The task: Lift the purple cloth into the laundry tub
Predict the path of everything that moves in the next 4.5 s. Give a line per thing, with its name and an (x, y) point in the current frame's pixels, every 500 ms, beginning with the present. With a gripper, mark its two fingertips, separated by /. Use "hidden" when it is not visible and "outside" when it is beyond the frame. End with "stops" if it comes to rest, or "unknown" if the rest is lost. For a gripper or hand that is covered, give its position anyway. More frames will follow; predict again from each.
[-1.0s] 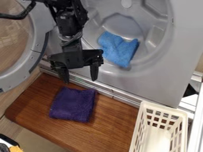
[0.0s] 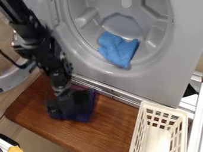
purple cloth: (74, 104) (77, 105) (78, 105) (71, 90) (81, 69) (105, 45) (119, 39) (119, 45) (116, 48) (116, 48)
black robot gripper: (62, 119)/(87, 113) (71, 125)/(87, 120) (73, 124)/(82, 122) (65, 107)/(75, 105) (70, 85)/(78, 83) (88, 58)/(97, 56) (102, 51)/(110, 49) (105, 58)/(113, 55) (100, 61)/(113, 58) (94, 55)/(117, 50)

